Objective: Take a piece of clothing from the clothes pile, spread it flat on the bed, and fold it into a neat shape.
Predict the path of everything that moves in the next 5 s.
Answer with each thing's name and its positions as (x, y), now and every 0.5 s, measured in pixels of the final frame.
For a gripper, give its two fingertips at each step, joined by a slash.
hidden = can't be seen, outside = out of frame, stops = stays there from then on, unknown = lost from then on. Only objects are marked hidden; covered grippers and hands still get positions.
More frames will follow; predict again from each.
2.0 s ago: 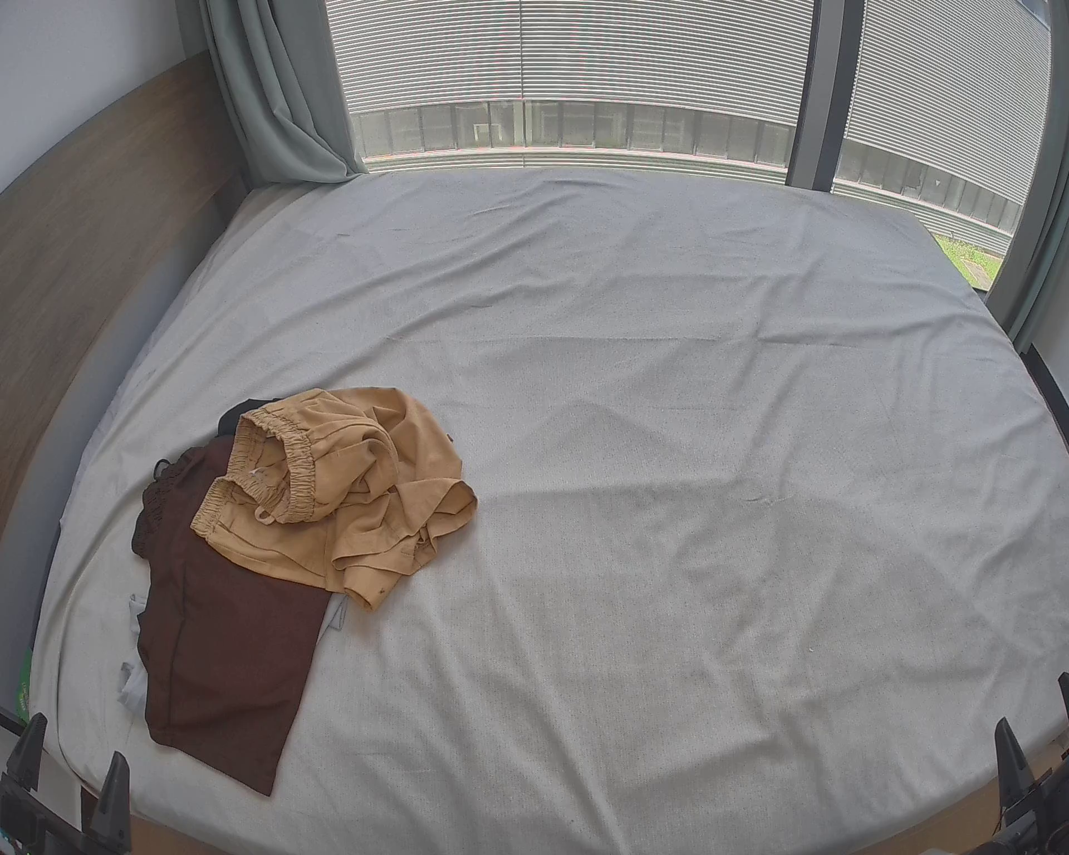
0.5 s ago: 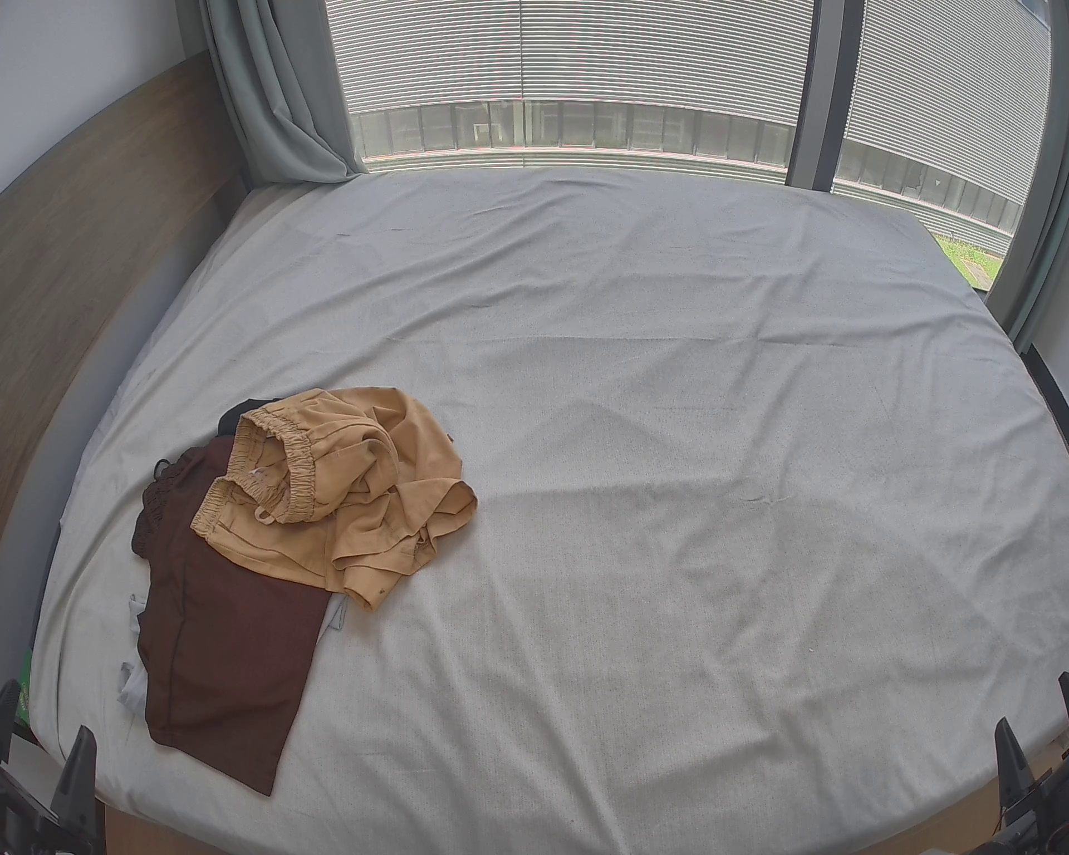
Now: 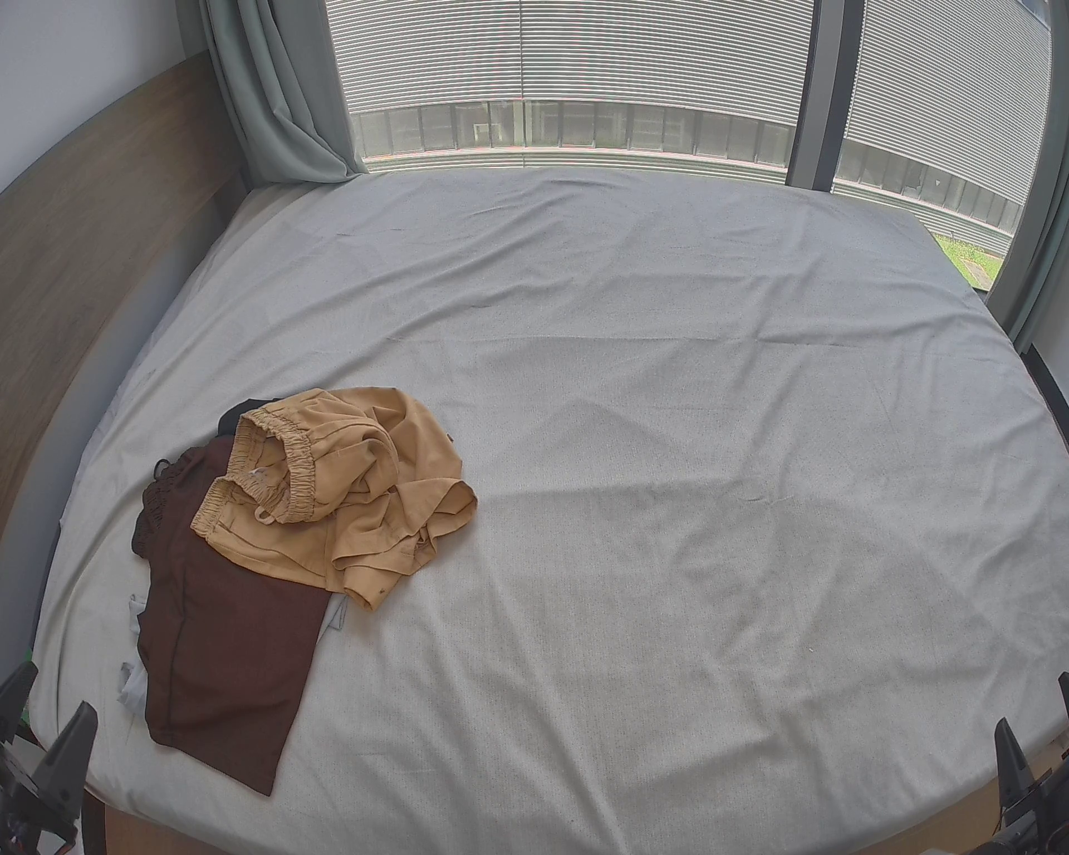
robot's left gripper: (35, 665)/(89, 706) (61, 613)/(112, 645) (109, 571)/(160, 591) (132, 530)/(182, 537) (157, 518)/(204, 517) (187, 517)/(235, 512) (208, 505)/(257, 499) (232, 496)/(281, 488) (253, 487)/(301, 479) (284, 475)/(331, 463) (316, 463)/(361, 448)

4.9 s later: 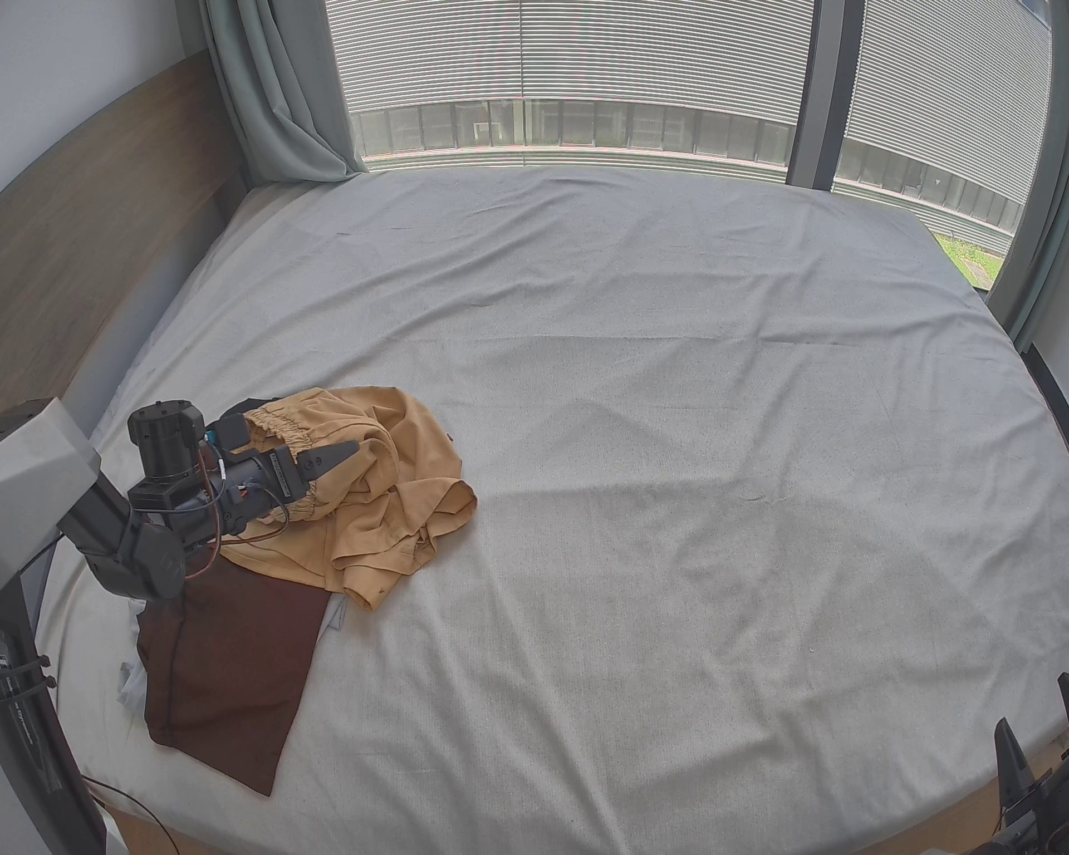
tan drawstring shorts: (337, 491) (340, 490) (342, 490) (344, 489) (349, 488) (347, 486) (347, 486) (350, 485) (353, 485) (361, 481) (377, 478)
robot's left gripper: (311, 463)/(357, 448) (320, 455)/(366, 441) (340, 446)/(343, 445) (330, 443)/(332, 441) (304, 432)/(307, 430) (288, 412)/(290, 410) (280, 415)/(282, 413) (274, 417)/(277, 415) (278, 397)/(281, 394) (308, 370)/(311, 365) (354, 356)/(356, 351)

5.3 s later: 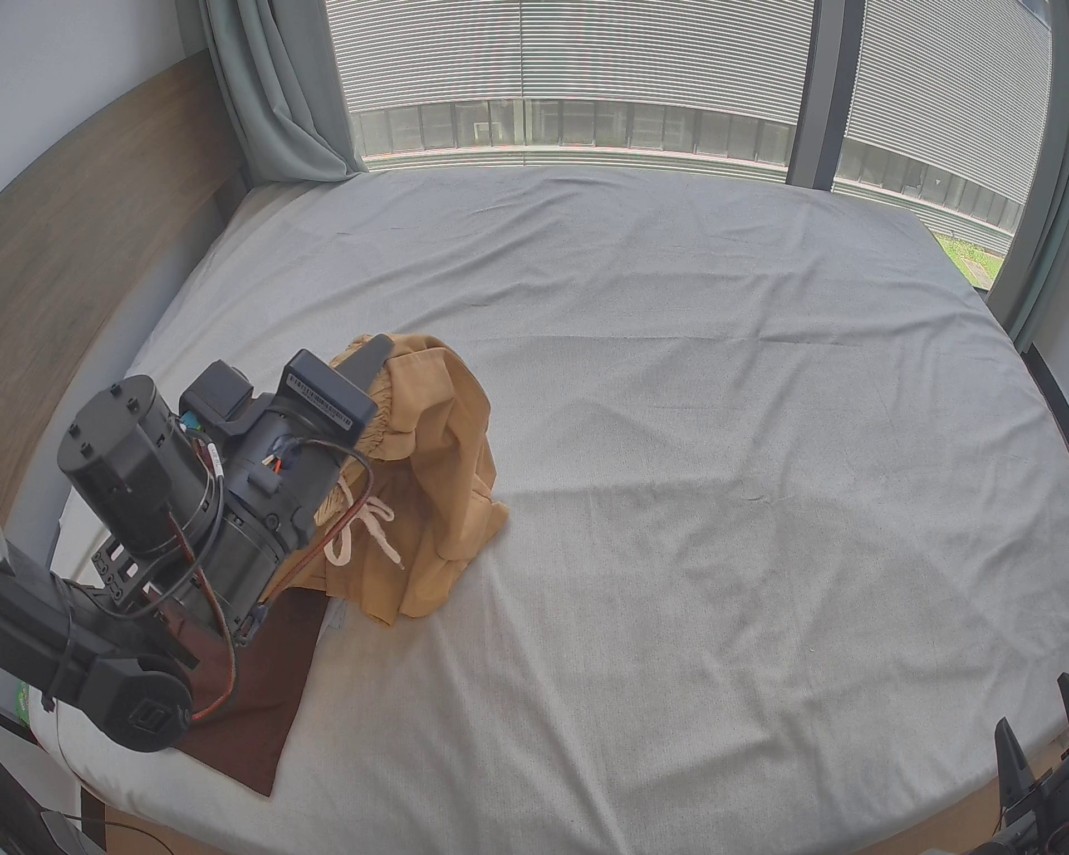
tan drawstring shorts: (388, 478) (436, 483) (499, 507) (569, 532) (651, 560) (738, 593) (729, 517) (619, 547) (585, 571) (573, 579) (565, 584)
robot's left gripper: (384, 351)/(387, 346) (435, 316)/(438, 311) (536, 346)/(540, 341) (661, 369)/(666, 364) (756, 390)/(760, 386) (886, 346)/(892, 340) (780, 213)/(784, 203) (630, 376)/(633, 370) (566, 416)/(568, 411) (477, 455)/(480, 451) (426, 471)/(430, 468)

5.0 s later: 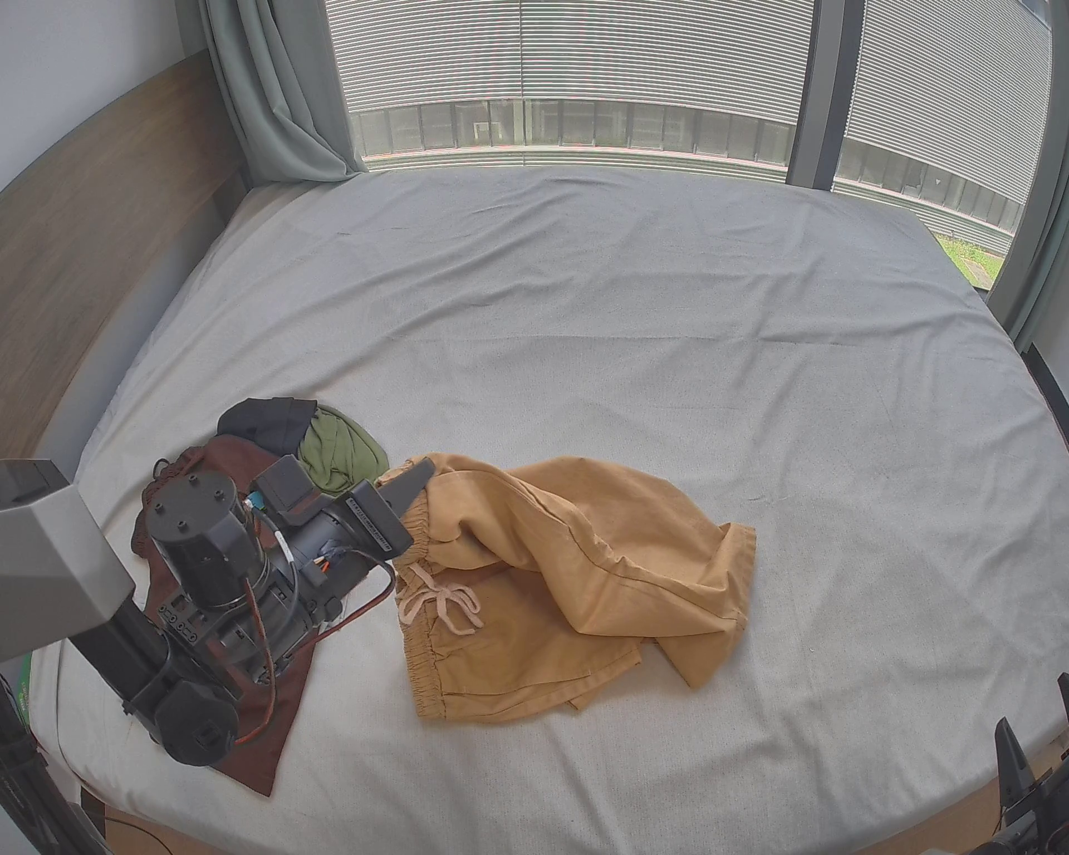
tan drawstring shorts: (565, 584) (557, 588) (553, 590) (549, 588) (547, 587) stops
robot's left gripper: (426, 471)/(430, 468) (388, 480)/(392, 478) (375, 497)/(379, 495) (371, 497)/(374, 495) (357, 493)/(360, 491) (356, 490)/(359, 488) (356, 488)/(360, 486) (355, 483)/(358, 481) (340, 481)/(344, 479) (340, 486)/(343, 484) (343, 493)/(347, 491)
robot's right gripper: (1003, 719)/(1062, 676) (1003, 719)/(1061, 676) (1003, 719)/(1062, 676) (1003, 719)/(1062, 676) (1004, 718)/(1063, 675) (1004, 719)/(1063, 674) outside (1031, 580)/(1052, 558) (969, 565)/(996, 544) (897, 554)/(930, 532) (815, 580)/(854, 565)

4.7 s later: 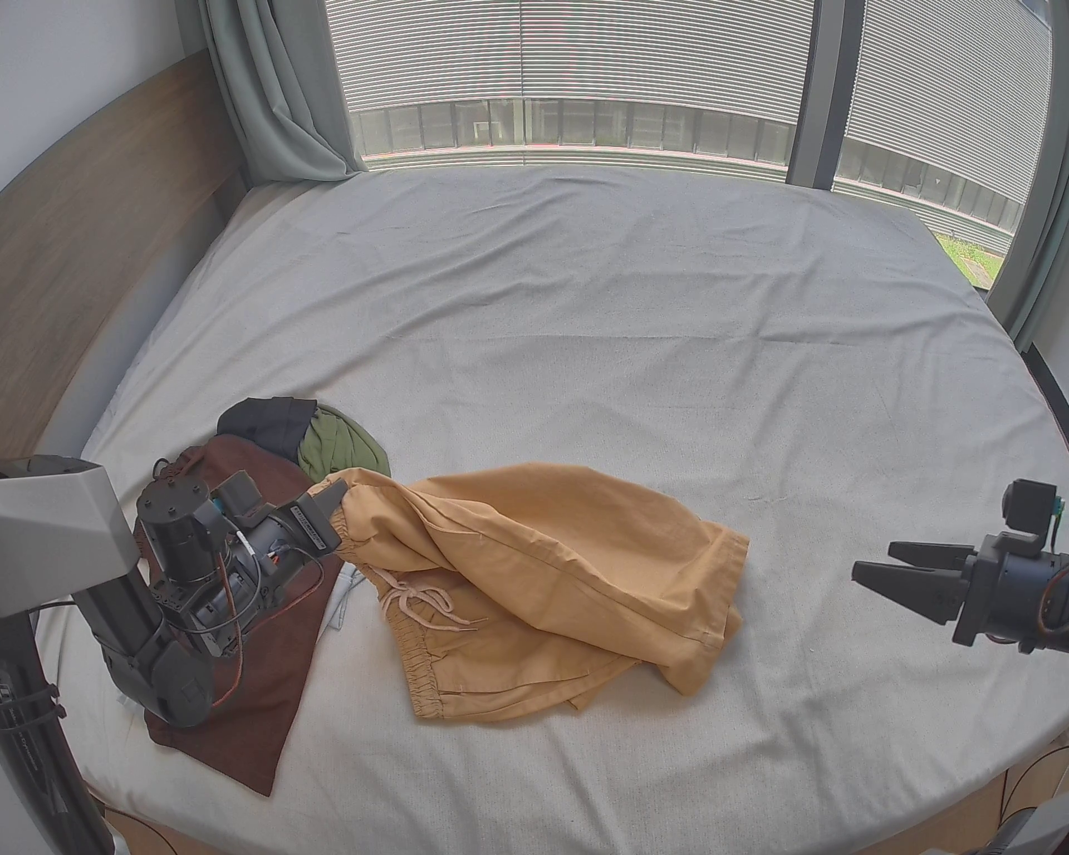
robot's right gripper: (857, 565)/(892, 544) (796, 573)/(835, 567) (750, 599)/(792, 597) (720, 614)/(764, 616) (697, 625)/(740, 627) (682, 639)/(723, 647) (662, 638)/(704, 645) (695, 612)/(697, 613) (741, 559)/(743, 560) (726, 566)/(735, 574) (698, 570)/(723, 588)

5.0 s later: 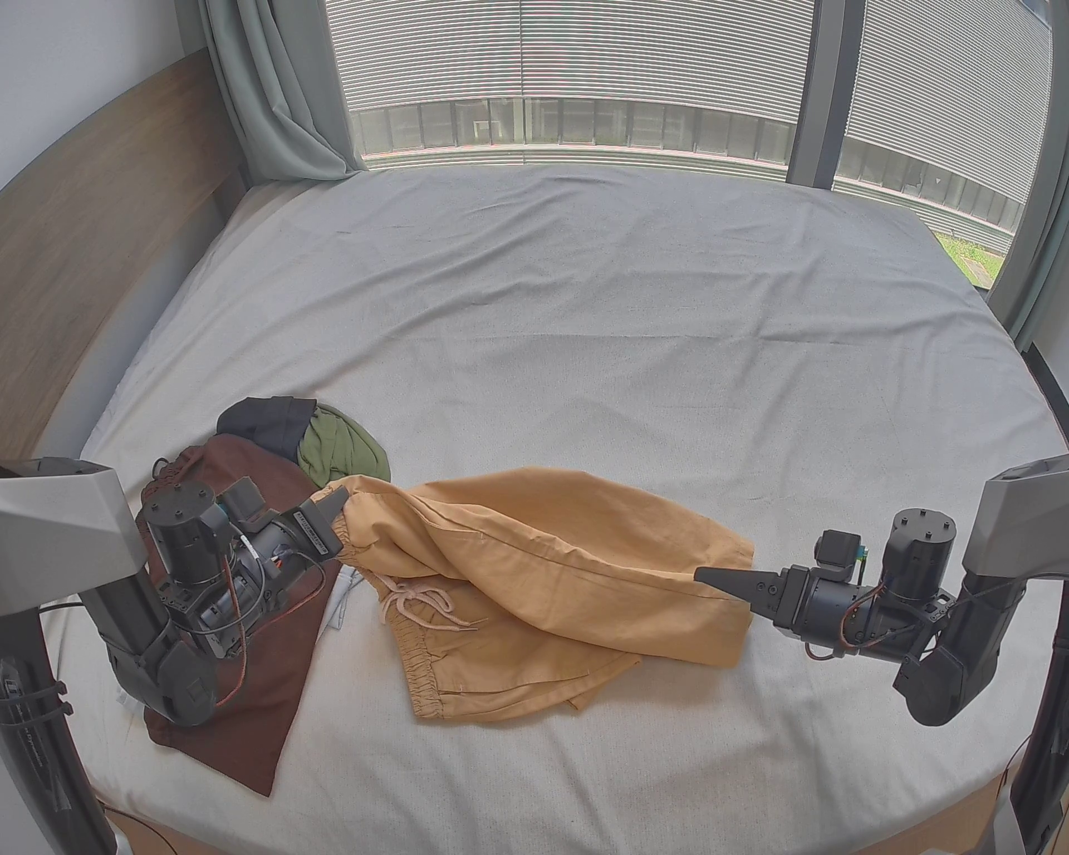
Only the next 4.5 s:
tan drawstring shorts: (543, 583) (543, 583) (543, 581) (543, 579) (545, 578) (536, 574) (527, 566) (525, 552) (531, 540) (538, 531)
robot's left gripper: (342, 496)/(346, 494) (346, 493)/(349, 491) (346, 484)/(350, 482) (350, 485)/(354, 483) (358, 487)/(361, 486) (341, 500)/(344, 500) (321, 468)/(324, 468) (299, 433)/(302, 433) (294, 424)/(297, 424) (292, 419)/(295, 419)
robot's right gripper: (698, 570)/(723, 588) (675, 583)/(702, 599) (665, 586)/(693, 601) (678, 596)/(680, 597) (687, 585)/(688, 585) (704, 556)/(705, 556) (720, 531)/(721, 531) (735, 500)/(736, 500) (755, 467)/(756, 467) (769, 447)/(770, 448)

